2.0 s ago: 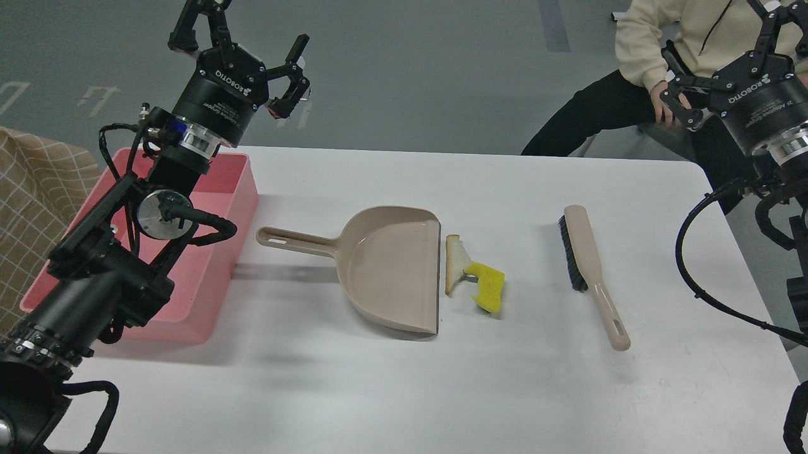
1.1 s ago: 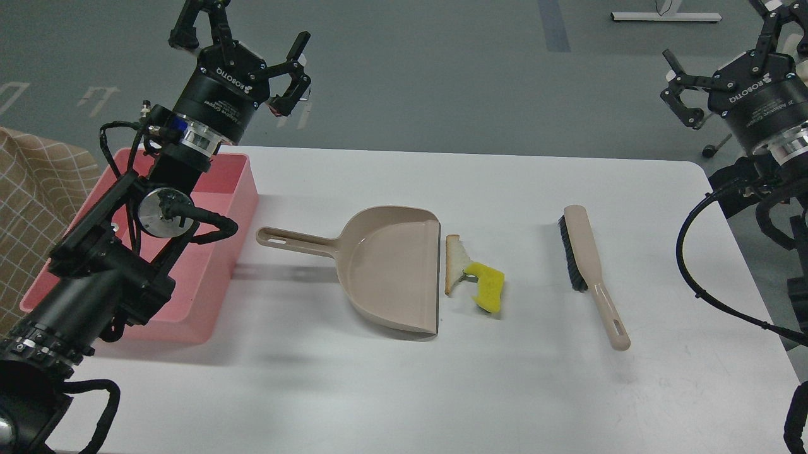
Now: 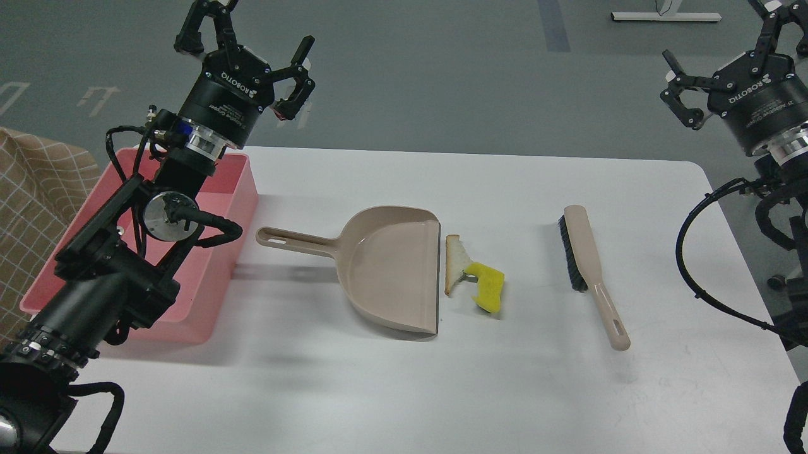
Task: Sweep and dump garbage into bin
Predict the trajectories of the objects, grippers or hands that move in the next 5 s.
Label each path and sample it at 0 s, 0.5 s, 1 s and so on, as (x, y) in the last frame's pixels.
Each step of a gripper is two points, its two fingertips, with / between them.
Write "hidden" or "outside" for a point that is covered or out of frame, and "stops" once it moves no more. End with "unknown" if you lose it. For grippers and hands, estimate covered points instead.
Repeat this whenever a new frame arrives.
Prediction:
robot's left gripper: outside/(309, 34) (260, 3)/(320, 54) (259, 27)/(311, 80) (244, 104)/(288, 152) (260, 149)/(293, 192) (284, 188)/(300, 227) (310, 224)/(314, 259) (300, 237)/(299, 271) (305, 232)/(302, 265) (327, 237)/(320, 268) (324, 234)/(316, 265)

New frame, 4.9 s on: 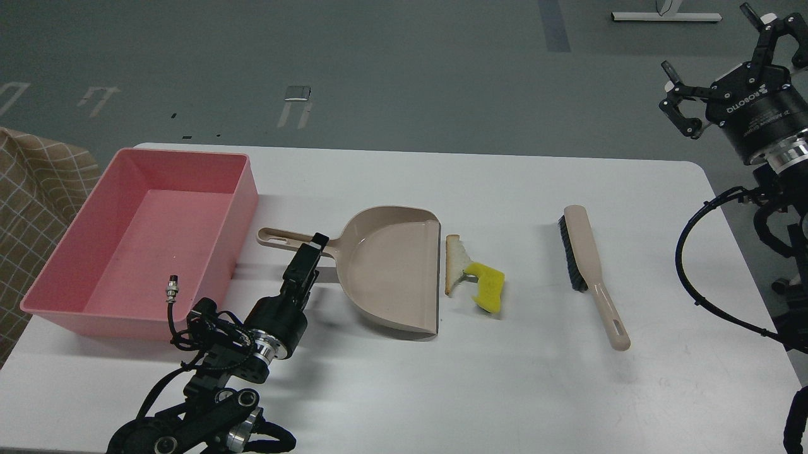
robot's left gripper: (325, 235)/(317, 267) (320, 229)/(312, 259) (314, 225)/(305, 251) (314, 225)/(308, 244) (313, 228)/(309, 240) stops
robot's right gripper: (746, 6)/(672, 58) (746, 6)/(672, 58) (744, 6)/(669, 58) (744, 7)/(669, 58) (744, 7)/(669, 58) (744, 7)/(669, 58) (755, 7)/(682, 61) (743, 53)/(706, 115) (687, 129)/(697, 176) (658, 192)/(688, 229) (641, 223)/(674, 248)

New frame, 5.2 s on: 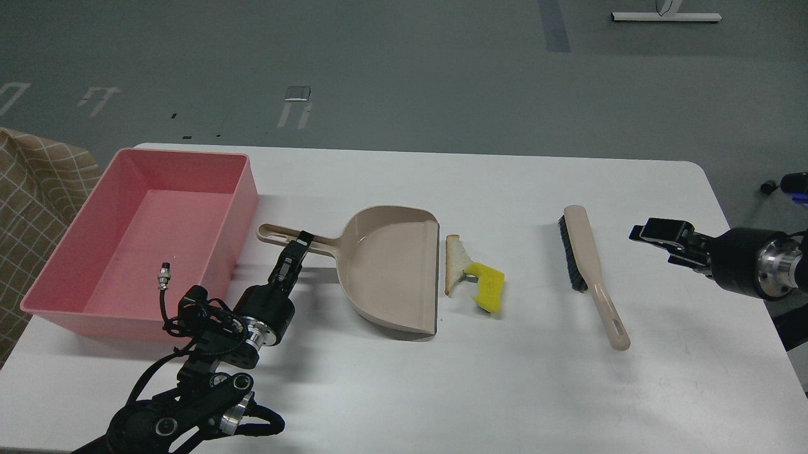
beige hand brush: (590, 267) (590, 267) (590, 267) (590, 267) (590, 267) (590, 268) (591, 268) (589, 267) (585, 261) (569, 263) (541, 271)
robot's right gripper: (630, 236)/(665, 259) (610, 238)/(645, 258) (606, 265)/(643, 281) (601, 292)/(633, 303) (592, 297)/(622, 306) (593, 299)/(617, 307) (595, 298)/(615, 304) (601, 300)/(610, 303) (599, 294)/(599, 295) (584, 294)/(584, 294) (559, 304)/(559, 304)

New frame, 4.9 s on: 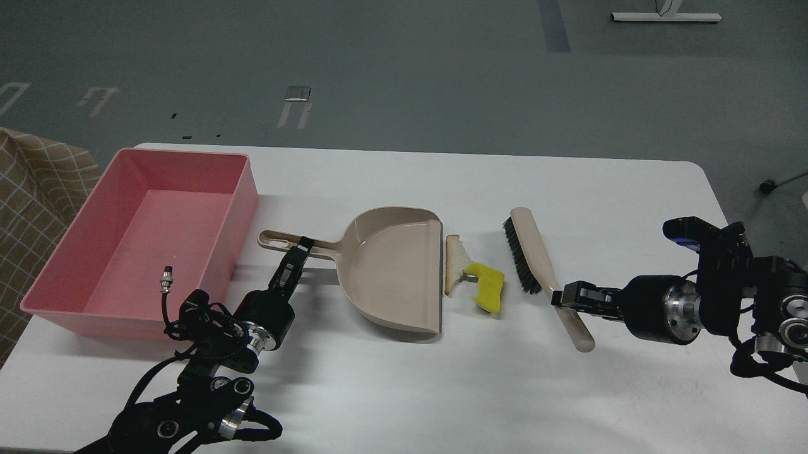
beige hand brush: (542, 270) (539, 280) (519, 285) (490, 286) (451, 283) (428, 260) (464, 220) (514, 183) (547, 188) (579, 194) (597, 199)
triangular bread slice: (456, 262) (456, 262) (453, 262) (435, 260) (408, 261) (377, 256) (377, 256) (377, 256) (375, 255) stops
yellow sponge piece: (487, 285) (487, 285) (480, 286) (444, 289) (412, 290) (376, 296) (376, 296) (376, 296) (373, 295) stops
robot's left gripper: (310, 244)/(310, 244) (310, 245)/(310, 245) (310, 243)/(310, 243) (308, 241)/(308, 241) (310, 240)/(310, 240) (311, 239)/(311, 239) (311, 240)/(311, 240) (310, 240)/(310, 240) (310, 239)/(310, 239) (306, 238)/(306, 238) (307, 228)/(307, 228)
robot's right gripper: (559, 302)/(559, 302) (557, 312)/(557, 312) (538, 316)/(538, 316) (511, 319)/(511, 319) (464, 317)/(464, 317) (440, 296)/(440, 296) (461, 254)/(461, 254) (532, 217)/(532, 217) (609, 207)/(609, 207) (612, 227)/(612, 227) (610, 232)/(610, 232)

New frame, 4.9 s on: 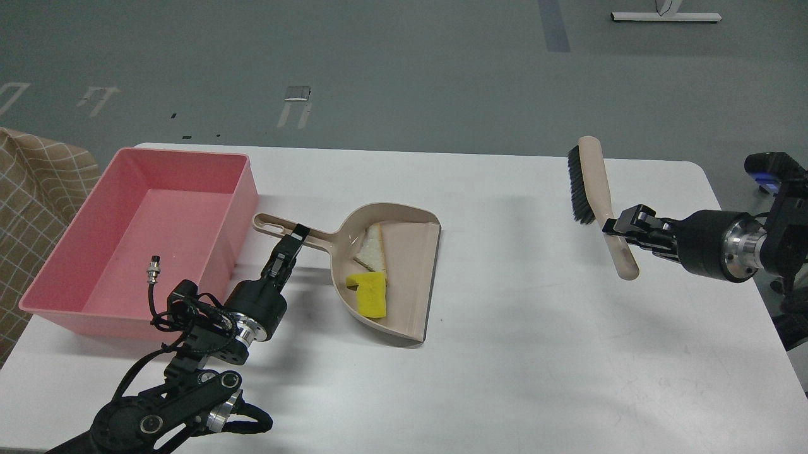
beige dustpan: (376, 264) (383, 261) (377, 261) (359, 252) (339, 239) (310, 215) (264, 182) (233, 155) (193, 136) (156, 135) (134, 147)
beige hand brush: (597, 198) (595, 201) (595, 203) (594, 206) (593, 211) (587, 217) (586, 220) (585, 223) (584, 226) stops
triangular bread slice: (371, 251) (378, 246) (372, 245) (355, 237) (335, 225) (307, 203) (266, 175) (239, 151) (199, 133) (162, 131) (144, 144)
yellow sponge piece: (369, 293) (373, 290) (365, 290) (348, 281) (329, 269) (302, 248) (269, 222) (248, 197) (213, 181) (178, 183) (160, 201)
robot's left gripper: (305, 230)/(305, 230) (309, 220)/(309, 220) (304, 217)/(304, 217) (279, 210)/(279, 210) (261, 200)/(261, 200) (233, 175)/(233, 175) (178, 145)/(178, 145) (136, 119)/(136, 119) (82, 91)/(82, 91) (42, 88)/(42, 88) (23, 100)/(23, 100)
robot's right gripper: (611, 231)/(611, 231) (609, 233)/(609, 233) (608, 235)/(608, 235) (608, 238)/(608, 238) (607, 243)/(607, 243) (600, 247)/(600, 247) (600, 251)/(600, 251) (598, 254)/(598, 254) (598, 255)/(598, 255) (597, 258)/(597, 258) (593, 260)/(593, 260)

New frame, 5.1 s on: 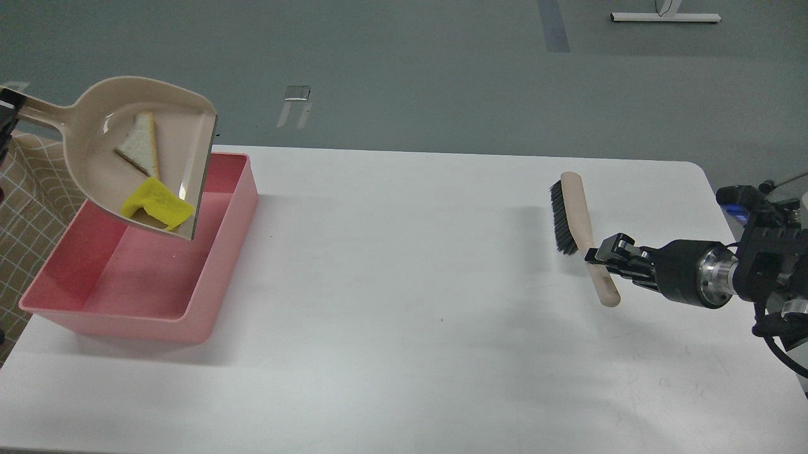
beige dustpan: (131, 149) (129, 174) (128, 197) (114, 178) (107, 109) (151, 85) (244, 121) (295, 180) (339, 223) (357, 242) (372, 259)
triangular bread slice: (141, 146) (163, 187) (212, 247) hidden hidden hidden hidden hidden hidden hidden hidden
yellow sponge piece: (158, 204) (176, 245) (188, 273) (189, 267) (189, 267) (189, 267) (189, 267) (189, 267) hidden hidden (189, 267)
robot's left gripper: (18, 99)/(18, 99) (29, 110)/(29, 110) (45, 124)/(45, 124) (24, 112)/(24, 112) outside (44, 27)/(44, 27) (137, 63)/(137, 63) (209, 128)/(209, 128) (258, 165)/(258, 165) (278, 188)/(278, 188) (303, 205)/(303, 205)

